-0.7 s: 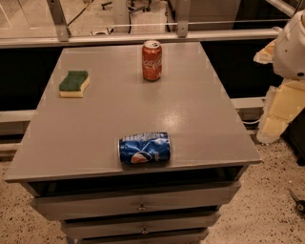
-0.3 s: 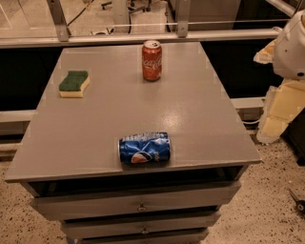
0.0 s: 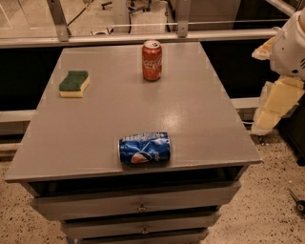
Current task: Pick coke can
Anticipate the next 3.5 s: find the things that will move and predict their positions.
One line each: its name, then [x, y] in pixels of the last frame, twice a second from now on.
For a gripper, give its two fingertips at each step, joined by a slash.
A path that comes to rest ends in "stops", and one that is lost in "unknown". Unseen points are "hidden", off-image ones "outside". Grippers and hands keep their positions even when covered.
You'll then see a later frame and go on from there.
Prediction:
red coke can: [152, 61] [152, 61] [152, 61] [152, 61] [152, 61] [152, 61] [149, 57] [145, 52]
robot gripper: [257, 132]/[253, 55] [233, 108]/[237, 44] [204, 92]/[215, 38] [172, 81]/[188, 34] [157, 75]/[173, 39] [150, 71]/[162, 48] [146, 67]/[155, 49] [144, 63]/[152, 47]

